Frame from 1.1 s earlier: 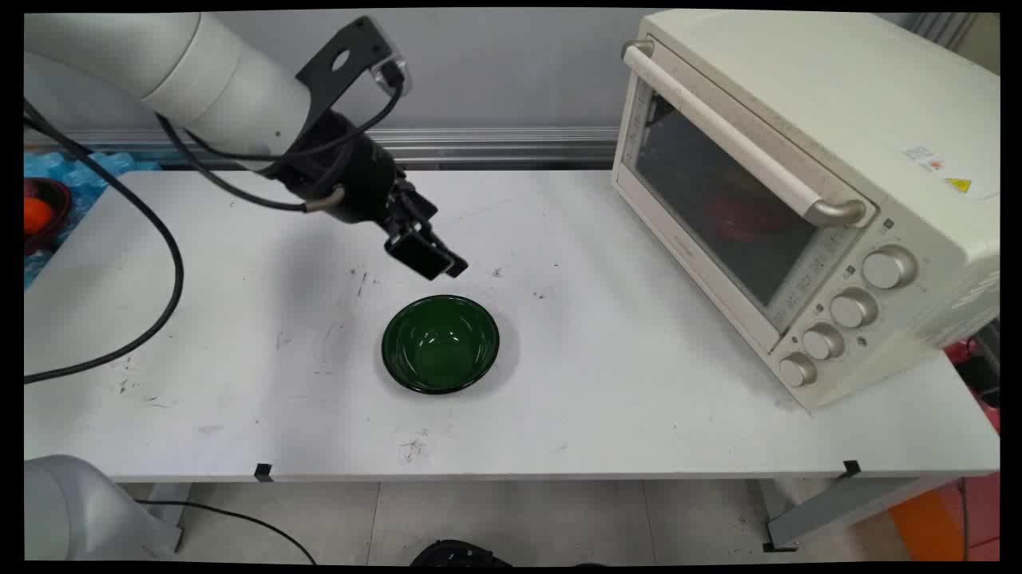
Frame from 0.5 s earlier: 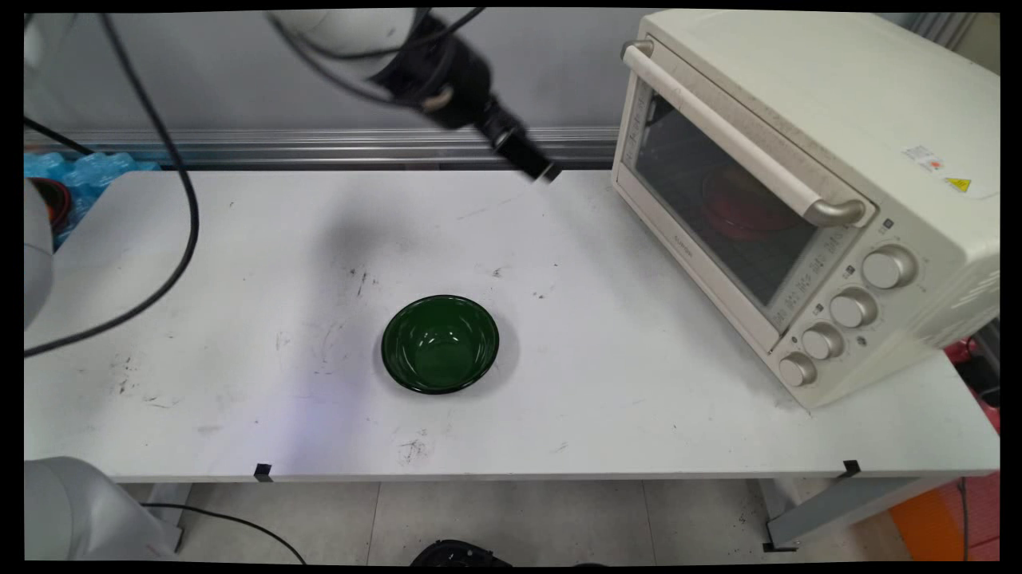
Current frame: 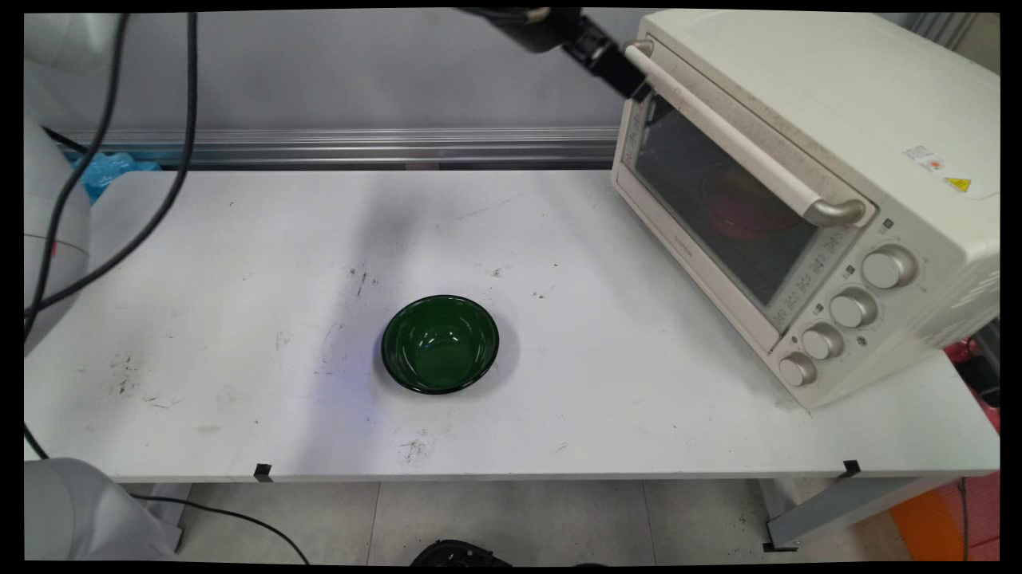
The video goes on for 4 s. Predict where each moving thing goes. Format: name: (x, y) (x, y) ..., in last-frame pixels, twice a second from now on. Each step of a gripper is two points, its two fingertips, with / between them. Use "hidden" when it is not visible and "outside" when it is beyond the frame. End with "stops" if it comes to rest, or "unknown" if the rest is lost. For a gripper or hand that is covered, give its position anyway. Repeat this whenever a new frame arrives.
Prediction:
toaster oven door: (725, 191) (725, 191) (725, 191) (725, 191) (719, 193) (707, 199) (686, 213) (664, 231) (648, 244)
black robot gripper: (640, 99)/(648, 92) (684, 78)/(690, 71) (702, 73)/(707, 65) (709, 96)/(714, 88) (704, 114)/(709, 106) (683, 137)/(690, 129) (649, 171)/(656, 163) (613, 205)/(620, 197) (589, 230)/(596, 222)

